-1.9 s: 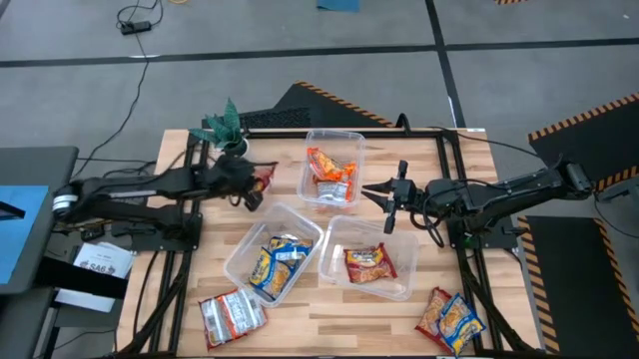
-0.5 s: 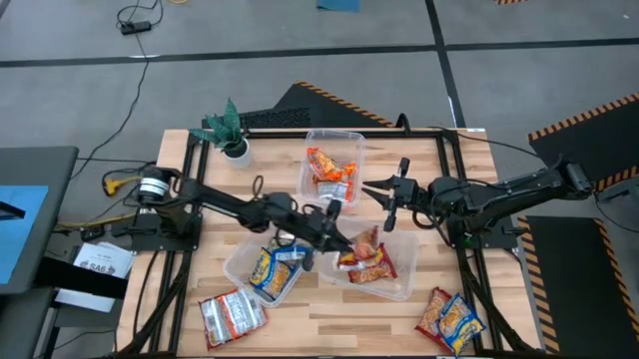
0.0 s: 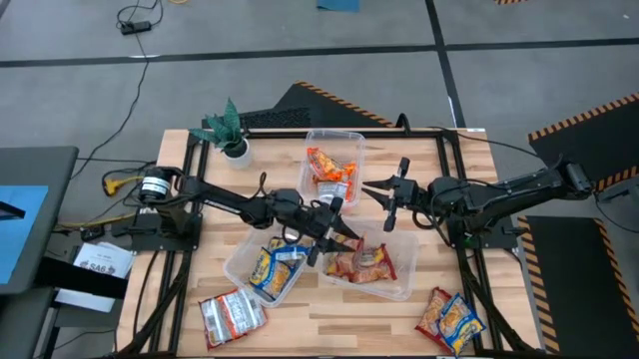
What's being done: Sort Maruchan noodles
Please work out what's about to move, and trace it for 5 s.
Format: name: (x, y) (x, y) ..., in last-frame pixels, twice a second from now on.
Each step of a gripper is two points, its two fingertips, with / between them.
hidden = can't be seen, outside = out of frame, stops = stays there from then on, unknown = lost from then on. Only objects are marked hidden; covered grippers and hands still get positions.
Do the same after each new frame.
robot's left gripper: (359, 239)/(355, 249) (312, 203)/(309, 216) (256, 194)/(254, 208) stops
robot's right gripper: (362, 188)/(363, 182) (362, 193)/(363, 187) (362, 193)/(363, 187) (361, 194)/(363, 188) (365, 226)/(364, 218) (407, 285)/(415, 277) (434, 332)/(447, 327) (444, 337)/(457, 333) (450, 324)/(464, 321) (452, 318)/(465, 315) (455, 315)/(460, 313)

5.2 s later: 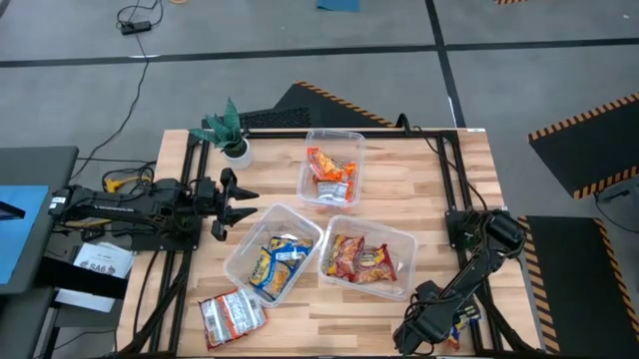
blue noodle packet: (455, 314) hidden (381, 309) (283, 264) (268, 263) (266, 274) stops
robot's right gripper: (458, 314)/(458, 314) (440, 317)/(440, 317) (380, 318)/(380, 318) (291, 270)/(291, 270) (274, 248)/(274, 245) (276, 256)/(276, 237) (351, 251)/(355, 232) (385, 283)/(393, 263) (439, 330)/(454, 317) (427, 341)/(440, 327) (431, 334)/(441, 319)

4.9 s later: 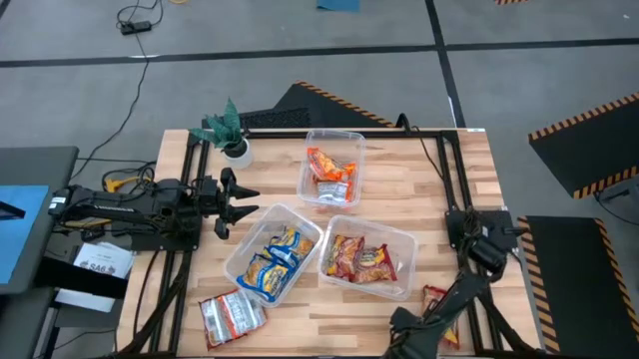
dark red noodle packet: (440, 316) (447, 312) (432, 322) (359, 313) (363, 252) (367, 265) stops
robot's left gripper: (259, 194)/(258, 206) (259, 194)/(258, 206) (259, 194)/(258, 206) (259, 194)/(258, 206) (259, 194)/(258, 206) (259, 194)/(258, 206) (261, 197)/(260, 208) (260, 199)/(259, 211) (260, 199)/(258, 212) (247, 234)/(238, 246) (238, 278)/(232, 292)
robot's right gripper: (429, 337)/(439, 322) (440, 327)/(447, 315) (430, 343)/(430, 343) (367, 315)/(367, 315) (369, 257)/(370, 256) (374, 254)/(380, 240) (400, 236)/(410, 221) (391, 206)/(400, 196) (354, 213)/(355, 199) (344, 214)/(346, 200) (344, 215)/(345, 201)

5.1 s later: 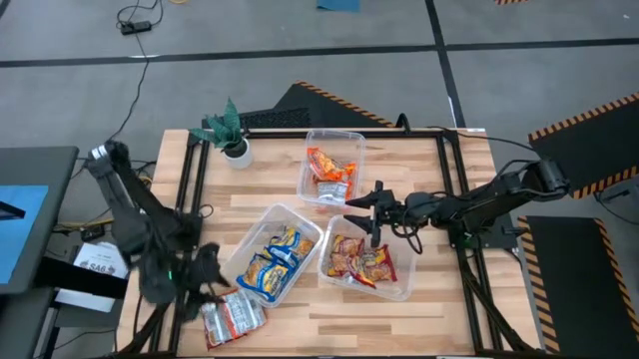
orange noodle packet: (241, 312) (241, 312) (241, 312) (241, 312) (241, 311) (245, 309) (245, 312) (247, 309) (271, 263) (296, 217) (319, 178)
robot's left gripper: (231, 287)/(227, 301) (233, 309)/(231, 323) (234, 327)/(230, 341) (239, 329)/(234, 341) (240, 320)/(235, 331) (243, 322)/(242, 322) (239, 314)/(239, 314) (234, 333)/(234, 333) (252, 294)/(252, 294) (276, 203)/(276, 203) (314, 175)/(314, 175)

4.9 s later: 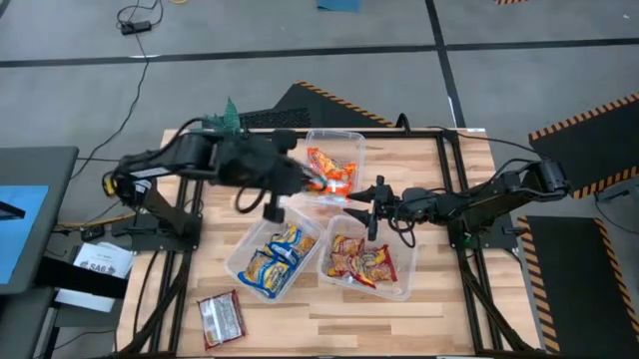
orange noodle packet: (316, 181) (331, 170) (333, 170) (328, 185) stops
robot's left gripper: (310, 179)/(310, 179) (335, 159)/(335, 159) (328, 148)/(329, 151) (304, 139)/(307, 153) (274, 205)/(272, 220) (259, 216)/(257, 229) (259, 215)/(258, 229) (258, 207)/(259, 221) (242, 269)/(232, 282) (239, 318)/(231, 333) (220, 331)/(215, 345)

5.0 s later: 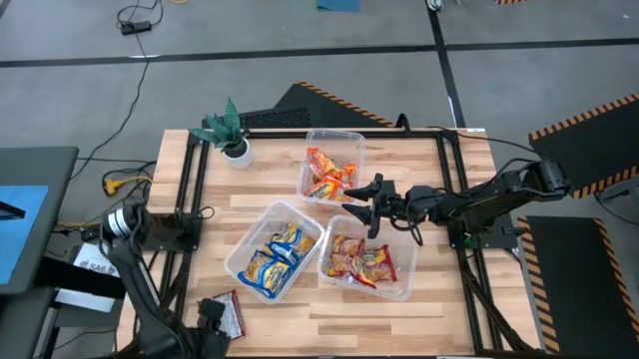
dark red noodle packet with white label: (222, 319) (221, 318) (219, 320) (234, 327) (276, 292) (319, 256) (345, 245) (360, 249) (366, 251) (371, 252) (373, 252)
robot's left gripper: (220, 331)/(215, 345) (226, 321)/(218, 330) (220, 327)/(220, 327) (235, 335)/(235, 335) (289, 264)/(289, 264) (311, 240)/(311, 240) (352, 247)/(352, 248) (363, 239)/(358, 256) (322, 229)/(317, 245) (268, 214)/(268, 215) (257, 217)/(257, 217)

